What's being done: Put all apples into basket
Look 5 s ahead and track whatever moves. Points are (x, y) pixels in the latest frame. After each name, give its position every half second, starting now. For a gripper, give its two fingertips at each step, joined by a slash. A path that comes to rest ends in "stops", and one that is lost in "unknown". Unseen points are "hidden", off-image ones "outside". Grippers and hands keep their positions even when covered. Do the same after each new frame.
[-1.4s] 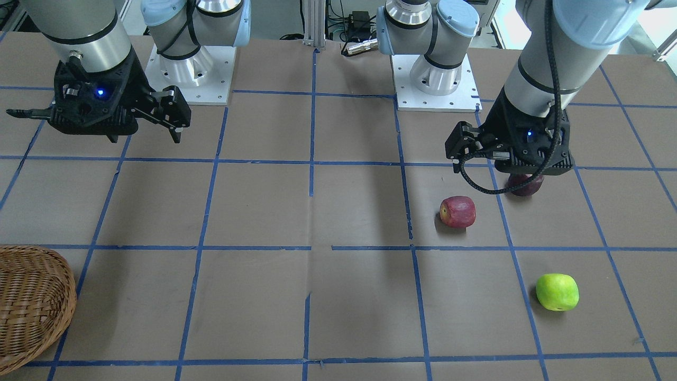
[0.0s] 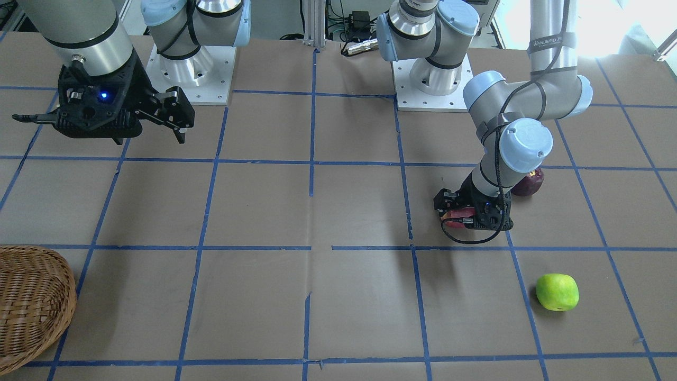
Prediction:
red apple: (457, 212) (406, 216) (356, 221) (312, 227) (295, 239) (295, 242) (295, 245) (295, 246) (295, 246) (295, 246) (205, 265)
dark purple apple: (525, 180) (525, 180) (525, 180) (525, 180) (525, 180) hidden hidden hidden hidden (525, 180) (512, 190)
robot's left gripper: (476, 214)/(441, 212) (465, 215)/(439, 212) (387, 219)/(360, 213) (325, 230)/(298, 223) (315, 238)/(285, 230) (387, 231)/(347, 225) (514, 203)/(474, 202) (561, 184)/(525, 183) (552, 182)/(519, 180) (543, 181)/(512, 179) (543, 182)/(517, 181)
robot's right gripper: (182, 141)/(124, 141) (182, 140)/(125, 141) (186, 143)/(130, 143) (184, 143)/(128, 143) (186, 161)/(131, 161) (205, 207)/(157, 207) (276, 225)/(234, 222) (314, 245)/(274, 240) (313, 249)/(274, 243) (309, 255)/(279, 251) (252, 271)/(220, 266)

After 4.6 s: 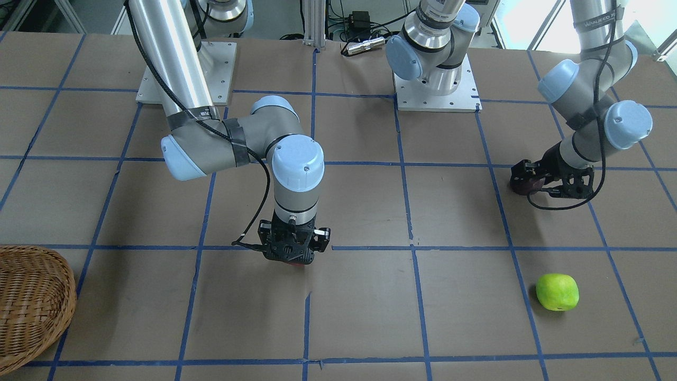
red apple: (295, 246) (175, 272) (75, 294) (18, 308) (30, 314) (35, 315) stops
dark purple apple: (525, 180) (508, 194) (460, 209) (347, 227) (308, 234) (300, 237) (299, 239) (299, 239) (299, 239) (289, 244) (271, 253)
green apple: (556, 291) (556, 291) (556, 291) (556, 291) (556, 291) (556, 291) (556, 291) (556, 291) (556, 291) (543, 285) (519, 274)
robot's left gripper: (542, 181)/(513, 180) (543, 186)/(517, 185) (473, 208)/(442, 206) (361, 226)/(330, 222) (325, 233)/(296, 228) (329, 240)/(291, 232) (404, 233)/(363, 231) (526, 243)/(484, 240) (586, 275)/(543, 270) (580, 296)/(540, 291) (566, 293)/(532, 288)
robot's right gripper: (305, 257)/(277, 253) (218, 280)/(184, 274) (75, 301)/(36, 300) (31, 312)/outside (35, 309)/outside (78, 301)/(24, 303) (212, 277)/(167, 268) (300, 249)/(260, 237) (313, 240)/(275, 231) (315, 244)/(278, 236) (313, 246)/(283, 240)

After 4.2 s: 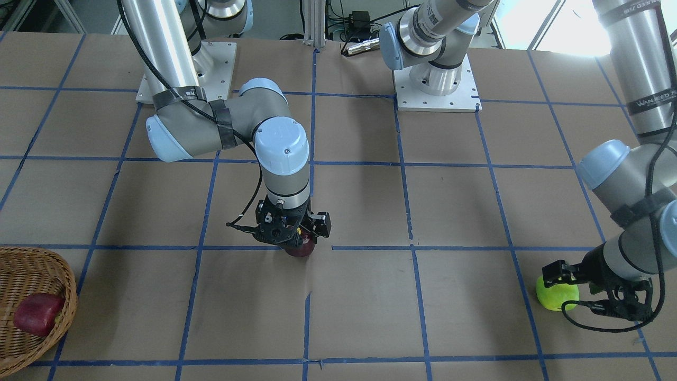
dark purple apple: (299, 239) (281, 248) (263, 257) (221, 269) (79, 294) (10, 303) (8, 295) (6, 287) stops
green apple: (556, 291) (533, 280) (510, 270) (469, 259) (360, 249) (306, 242) (304, 240) stops
robot's left gripper: (588, 288)/(546, 282) (574, 297)/(535, 292) (556, 284)/(523, 280) (487, 262)/(453, 260) (356, 242)/(322, 245) (316, 237)/(282, 240) (331, 243)/(291, 245) (400, 239)/(356, 236) (483, 204)/(434, 197) (495, 181)/(443, 175) (494, 180)/(443, 176)
robot's right gripper: (314, 241)/(276, 233) (315, 245)/(278, 237) (313, 248)/(283, 242) (244, 272)/(209, 266) (99, 298)/(56, 299) (10, 310)/outside outside (12, 295)/outside (121, 282)/(64, 287) (267, 252)/(221, 245) (312, 240)/(271, 234)

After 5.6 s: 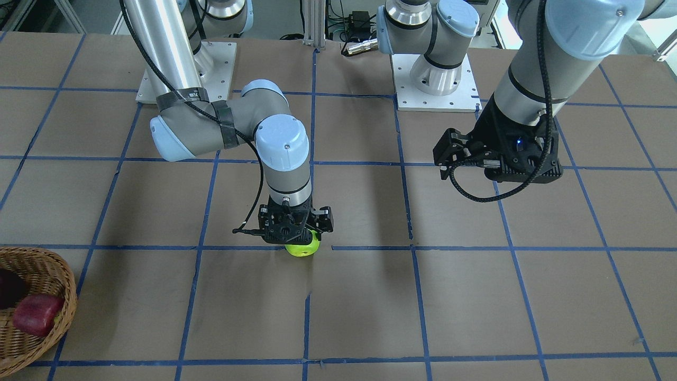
green apple: (301, 240) (302, 243) (264, 252) (142, 270) hidden hidden hidden hidden hidden hidden hidden
robot's right gripper: (318, 238)/(279, 236) (321, 241)/(284, 241) (312, 250)/(276, 251) (193, 273)/(150, 268) (39, 296)/outside outside outside outside (35, 226)/outside (147, 176)/(92, 168) (176, 167)/(118, 159)

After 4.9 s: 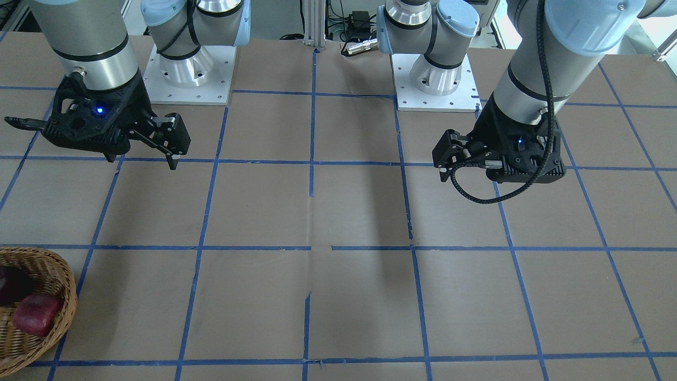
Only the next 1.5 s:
robot's right gripper: (174, 168)/(117, 160) (183, 166)/(125, 159) (194, 172)/(137, 167) (193, 175)/(136, 170)

